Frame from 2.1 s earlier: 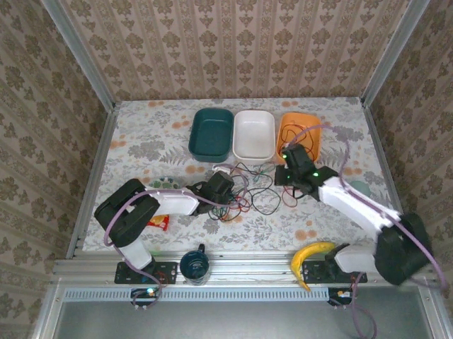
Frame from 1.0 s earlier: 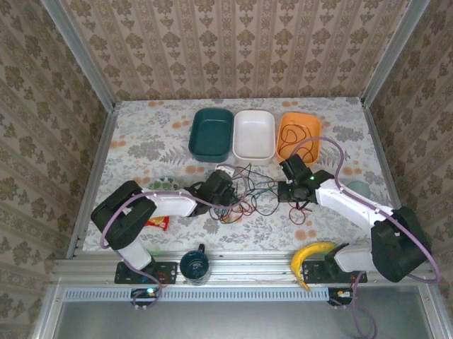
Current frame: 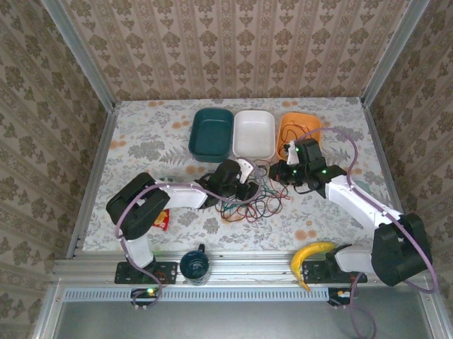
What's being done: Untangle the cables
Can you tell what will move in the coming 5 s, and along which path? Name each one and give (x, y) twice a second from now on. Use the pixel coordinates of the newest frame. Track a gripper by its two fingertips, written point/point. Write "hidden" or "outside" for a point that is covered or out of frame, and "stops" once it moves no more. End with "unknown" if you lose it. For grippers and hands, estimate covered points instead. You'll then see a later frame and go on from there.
red cable: (277, 188) (288, 156) (295, 131) (293, 140) (296, 144) stops
red cable: (246, 212) (246, 212) (245, 213) (245, 213) (245, 213) (245, 213) (245, 213) (248, 204) (252, 190) (258, 182) (265, 187)
short green cable: (239, 201) (238, 201) (237, 201) (237, 201) (237, 201) (237, 201) (237, 201) (241, 199) (247, 195) (251, 193) (251, 195)
long green cable: (260, 192) (259, 191) (259, 191) (259, 191) (259, 191) (257, 192) (256, 193) (257, 193) (258, 193) (257, 194) (252, 200)
robot's left gripper: (249, 178)/(259, 186) (232, 175)/(247, 182) (224, 174)/(241, 180) (222, 175)/(240, 181) (216, 171)/(236, 176) (207, 180)/(227, 184) (206, 180)/(226, 185) (217, 185)/(235, 192) (219, 187)/(237, 194) (220, 182)/(238, 191) (248, 172)/(263, 183)
robot's right gripper: (268, 173)/(269, 173) (287, 142)/(288, 142) (297, 114)/(298, 114) (297, 122)/(298, 122) (284, 134)/(295, 138) (242, 218)/(249, 211) (239, 218)/(243, 214) (251, 186)/(252, 185) (261, 160)/(261, 160) (264, 165)/(264, 165) (261, 175)/(261, 175)

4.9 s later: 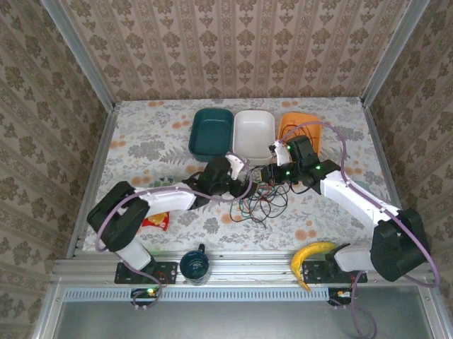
red cable: (264, 188) (268, 183) (271, 177) (271, 176) (272, 175) (272, 173) (272, 168) (295, 161) (313, 143) (307, 143) (296, 147)
short green cable: (251, 195) (251, 194) (251, 194) (251, 194) (251, 194) (251, 193) (251, 191) (246, 179) (243, 176) stops
robot's left gripper: (239, 173)/(255, 183) (250, 180)/(262, 189) (247, 179)/(260, 187) (242, 182)/(255, 190) (253, 178)/(266, 192) (266, 174)/(276, 185) (271, 172)/(271, 172) (244, 182)/(245, 182) (237, 182)/(237, 182) stops
robot's right gripper: (260, 176)/(261, 176) (271, 162)/(271, 162) (293, 140)/(293, 140) (299, 132)/(299, 132) (276, 155)/(276, 155) (272, 153)/(272, 153) (273, 154)/(274, 154) (305, 141)/(305, 141) (323, 130)/(323, 130) (311, 113)/(312, 113) (291, 139)/(292, 139)

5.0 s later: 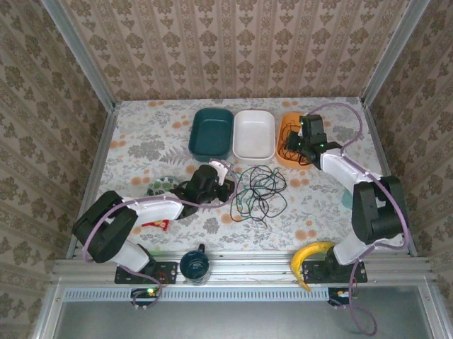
short green cable: (241, 176) (241, 176) (241, 175) (241, 173) (240, 171) (239, 168) (241, 170) (243, 171) (245, 171) (246, 170) (258, 159)
robot's left gripper: (234, 182)/(234, 182) (234, 182)/(234, 182) (235, 180)/(235, 180) (235, 180)/(236, 180) (235, 174)/(235, 174) (238, 171)/(238, 171) (242, 171)/(243, 171) (245, 174)/(245, 174) (246, 175)/(246, 175) (244, 175)/(244, 175) (236, 170)/(237, 170)
robot's right gripper: (291, 139)/(292, 140) (291, 135)/(299, 139) (301, 135)/(302, 135) (298, 143)/(299, 144) (300, 147)/(302, 148) (262, 147)/(270, 146) (242, 169)/(248, 167) (244, 166)/(251, 165) (246, 165)/(252, 164) (249, 165)/(250, 165) (269, 155)/(270, 155)

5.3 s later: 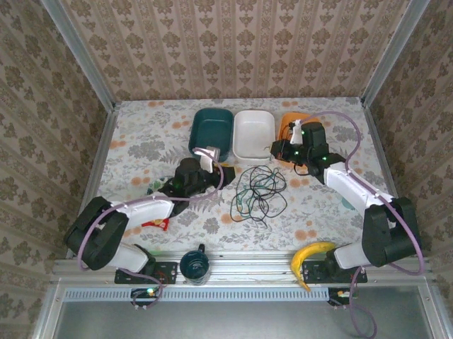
short green cable: (267, 150) (256, 131) (249, 146) (252, 148) (257, 146) stops
long green cable: (251, 198) (251, 198) (251, 198) (251, 198) (251, 197) (252, 185) (253, 178) (256, 179) (265, 178) (269, 178) (272, 177)
robot's left gripper: (228, 165)/(236, 168) (214, 171)/(230, 175) (226, 176)/(240, 181) (199, 178)/(217, 177) (198, 177)/(216, 176) (217, 172)/(231, 173) (227, 171)/(238, 174) (241, 164)/(249, 166) (242, 171)/(242, 171) (232, 175)/(233, 175) (226, 179)/(237, 180)
robot's right gripper: (271, 147)/(272, 147) (271, 121)/(271, 122) (253, 141)/(261, 142) (238, 201)/(245, 198) (242, 204)/(243, 204) (250, 171)/(251, 171) (251, 171)/(251, 171) (253, 171)/(253, 171) (269, 160)/(270, 160) (297, 156)/(298, 156) (302, 159)/(302, 159)

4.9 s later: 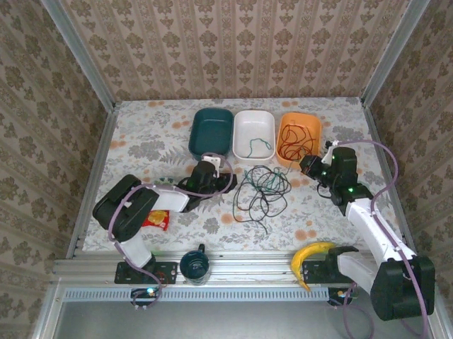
long green cable: (272, 177) (272, 177) (273, 176) (272, 178) (271, 181) (270, 181) (266, 179) (259, 180) (260, 182) (263, 182) (265, 182)
robot's left gripper: (227, 177)/(236, 177) (235, 181)/(247, 185) (240, 185)/(246, 186) (238, 182)/(238, 182) (236, 170)/(236, 170) (232, 175)/(232, 175) (239, 176)/(239, 176) (241, 177)/(241, 177) (236, 170)/(237, 170) (234, 172)/(237, 172) (234, 173)/(239, 174)
robot's right gripper: (302, 159)/(302, 160) (300, 160)/(300, 160) (302, 149)/(303, 149) (300, 153)/(300, 154) (292, 165)/(293, 165) (280, 155)/(280, 155) (266, 160)/(266, 160) (257, 168)/(258, 168) (264, 179)/(264, 179) (269, 173)/(269, 173) (267, 176)/(267, 176)

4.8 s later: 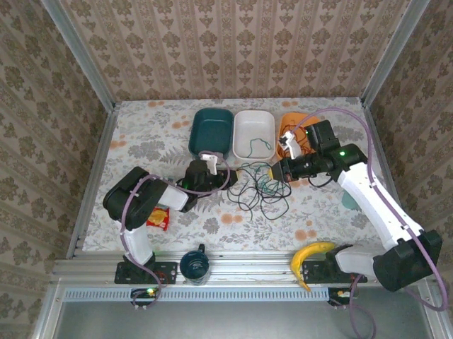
black cable: (261, 189) (262, 193) (263, 198) (263, 198) (261, 196) (260, 189) (264, 193) stops
long green cable: (265, 182) (266, 182) (267, 183) (268, 184) (268, 184) (269, 183) (271, 180) (272, 175) (269, 178) (268, 181) (269, 186)
robot's left gripper: (233, 173)/(238, 173) (236, 174)/(242, 174) (240, 188)/(249, 193) (235, 195)/(239, 197) (237, 184)/(237, 184) (229, 170)/(229, 170) (236, 183)/(236, 183) (235, 191)/(235, 191) (231, 186)/(242, 190) (238, 170)/(250, 172) (242, 173)/(252, 176)
robot's right gripper: (269, 175)/(269, 175) (267, 176)/(268, 176) (268, 171)/(269, 171) (270, 166)/(271, 166) (270, 166)/(271, 166) (283, 165)/(283, 165) (277, 163)/(278, 163) (276, 150)/(276, 150) (272, 153)/(273, 153) (271, 171)/(272, 171) (272, 173)/(273, 173)

